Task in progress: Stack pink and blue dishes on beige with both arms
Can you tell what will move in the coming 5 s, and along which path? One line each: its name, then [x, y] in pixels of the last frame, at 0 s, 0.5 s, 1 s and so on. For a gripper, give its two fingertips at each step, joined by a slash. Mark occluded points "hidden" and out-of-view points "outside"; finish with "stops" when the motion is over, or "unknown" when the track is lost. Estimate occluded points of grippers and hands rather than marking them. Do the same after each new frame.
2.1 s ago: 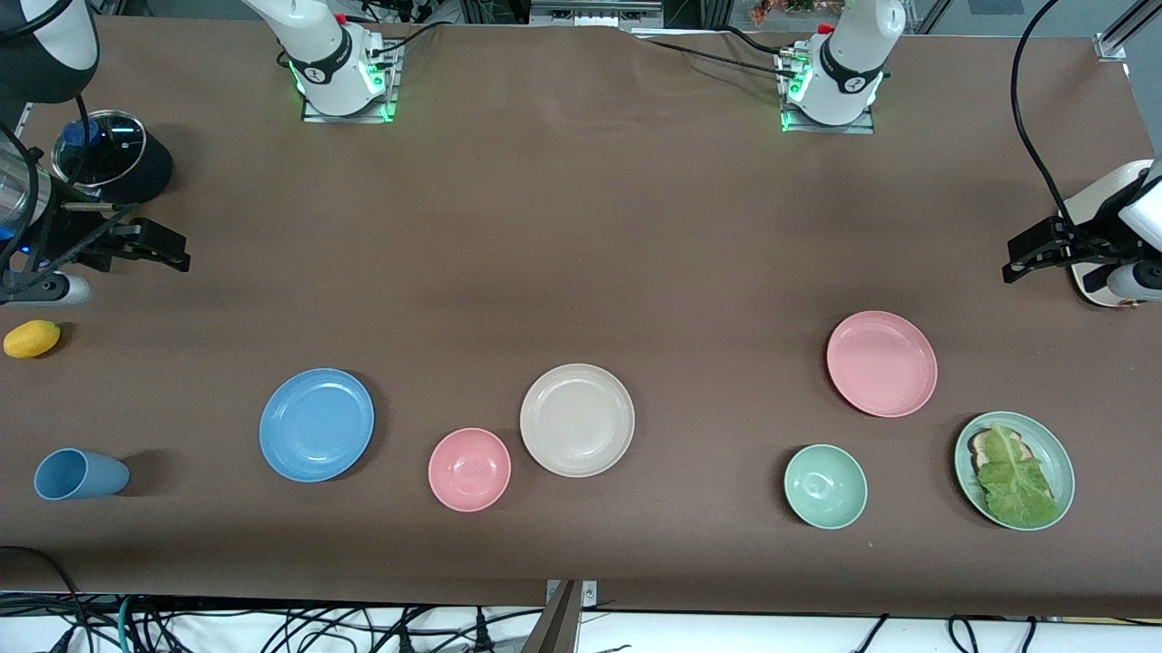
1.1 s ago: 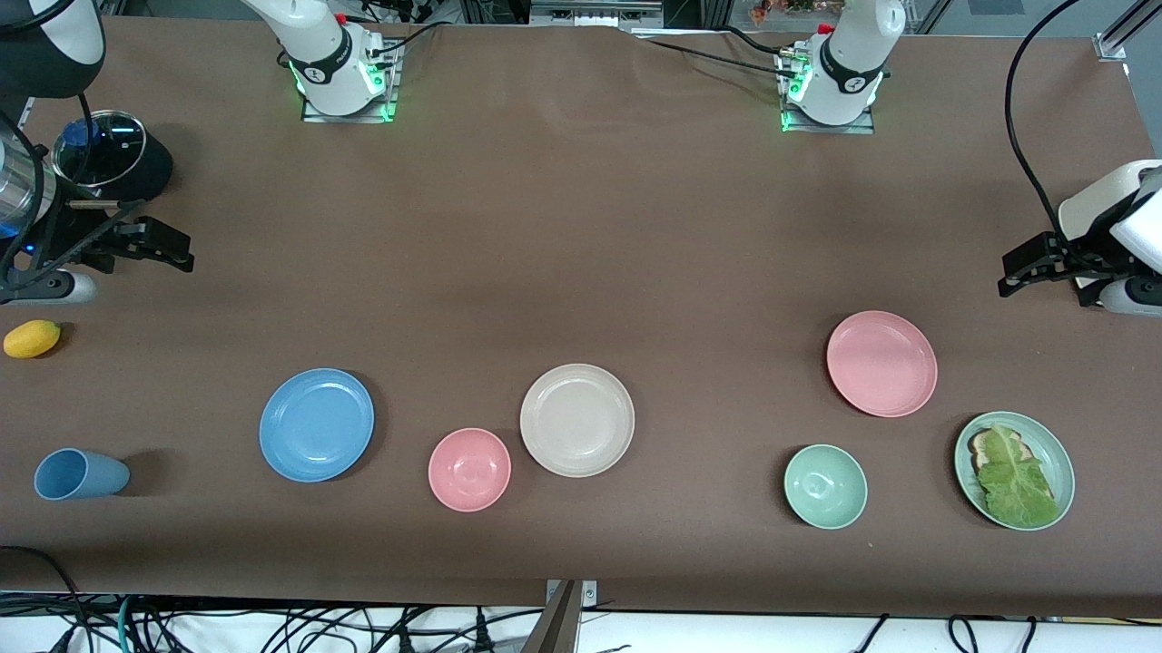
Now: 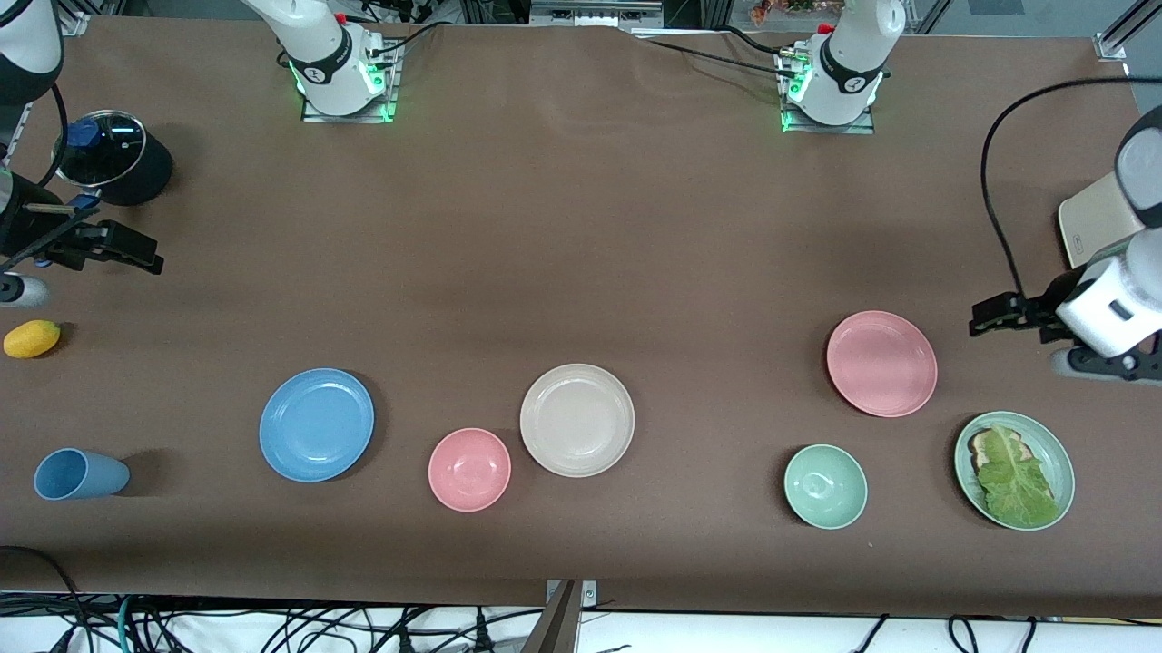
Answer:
pink plate: [882, 363] [882, 363] [882, 363] [872, 359] [847, 350] [822, 341] [767, 350] [663, 389] [574, 422] stops
robot's left gripper: [974, 329]/[1039, 335] [947, 354]/[1001, 357] [939, 370]/[990, 371] [909, 353]/[952, 355] [921, 353]/[929, 353] [918, 337]/[921, 337] [790, 335]/[794, 335] [644, 381]/[647, 380] [623, 405]/[630, 403] [653, 442]/[689, 426] [752, 431]/[794, 412]
robot's right gripper: [85, 263]/[156, 267] [84, 263]/[155, 268] [85, 263]/[156, 267] [86, 263]/[157, 267] [85, 264]/[156, 268] [65, 286]/[137, 292] [48, 295]/[120, 303] [91, 321]/[159, 326] [179, 374]/[239, 375] [234, 406]/[285, 407] [238, 411]/[282, 413]

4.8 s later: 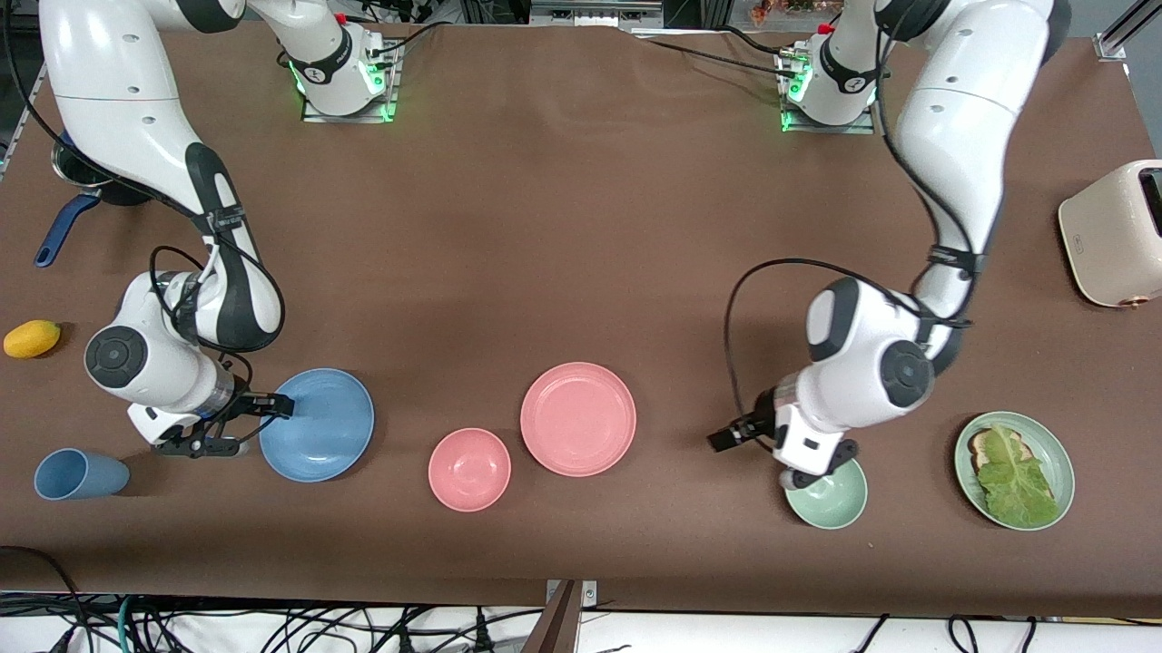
blue plate: [316, 424] [316, 424] [322, 421] [328, 405] [396, 391] [513, 401] [564, 419] [577, 417] stops
robot's left gripper: [708, 439]/[748, 418] [833, 415]/[878, 404] [955, 370]/[1009, 370] [980, 272]/[1054, 278] [978, 255]/[1051, 261] [983, 258]/[1057, 264] [980, 263]/[1053, 270] stops
robot's right gripper: [236, 412]/[284, 413] [250, 410]/[285, 413] [268, 413]/[272, 413] [263, 406]/[266, 406] [307, 380]/[310, 380] [456, 385]/[458, 386] [508, 402]/[510, 403] [523, 395]/[525, 396] [521, 400]/[523, 400] [496, 407]/[519, 417] [367, 403]/[420, 415]

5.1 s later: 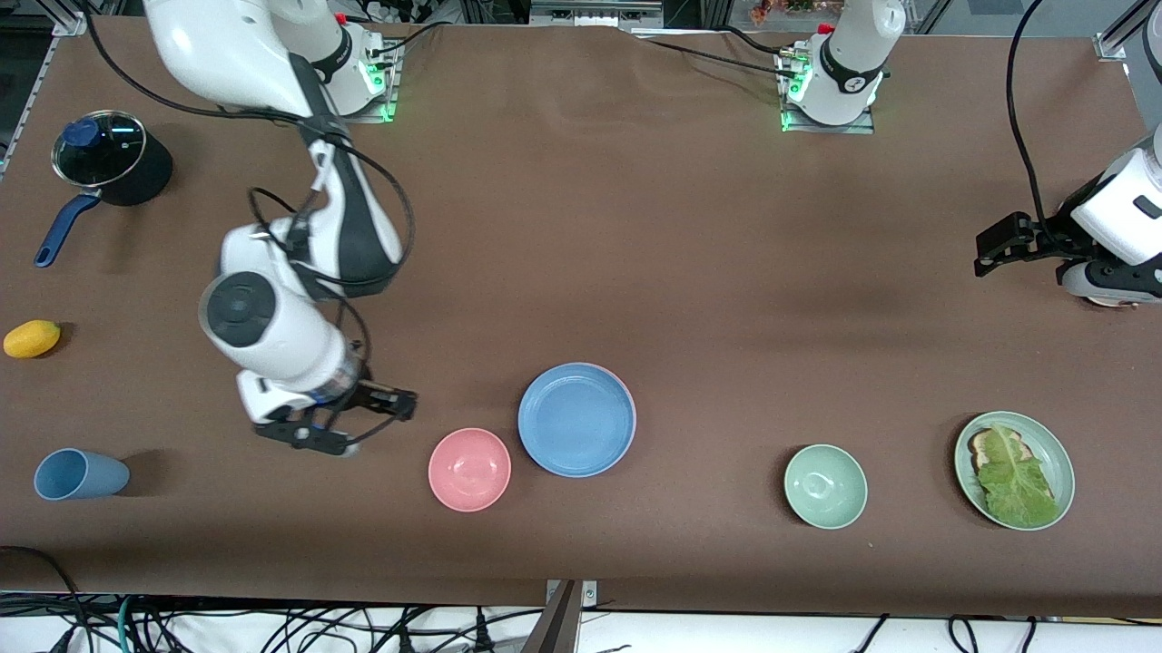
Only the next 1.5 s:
robot's right gripper: [351, 401]/[404, 415] [232, 322]/[294, 334] [158, 274]/[221, 284] [147, 242]/[211, 251]

